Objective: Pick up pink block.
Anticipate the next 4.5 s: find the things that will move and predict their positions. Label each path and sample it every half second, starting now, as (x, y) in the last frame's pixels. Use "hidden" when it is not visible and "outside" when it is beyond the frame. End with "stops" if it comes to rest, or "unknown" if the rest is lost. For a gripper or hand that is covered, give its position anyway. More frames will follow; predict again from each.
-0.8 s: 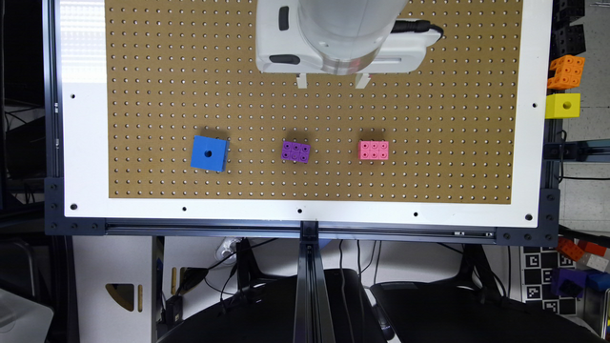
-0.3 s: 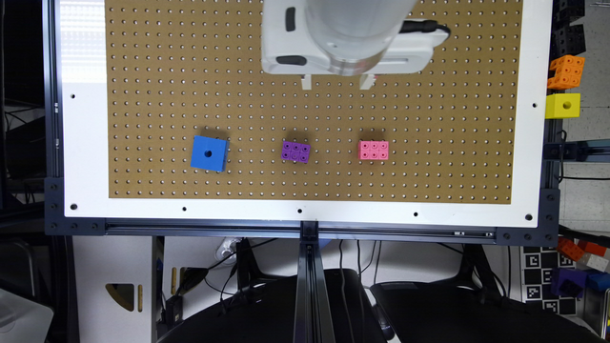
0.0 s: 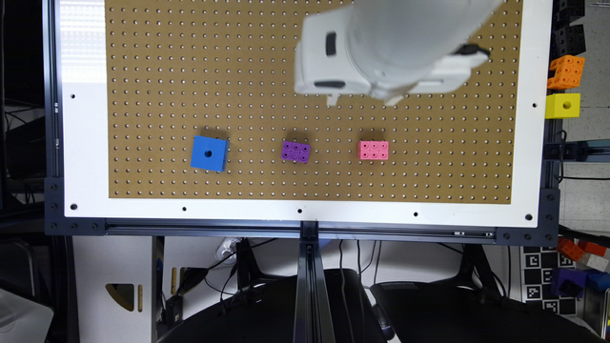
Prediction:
gripper: (345, 86) (378, 141) (376, 141) (378, 144) (389, 146) (376, 149) (376, 150) (377, 153) stops

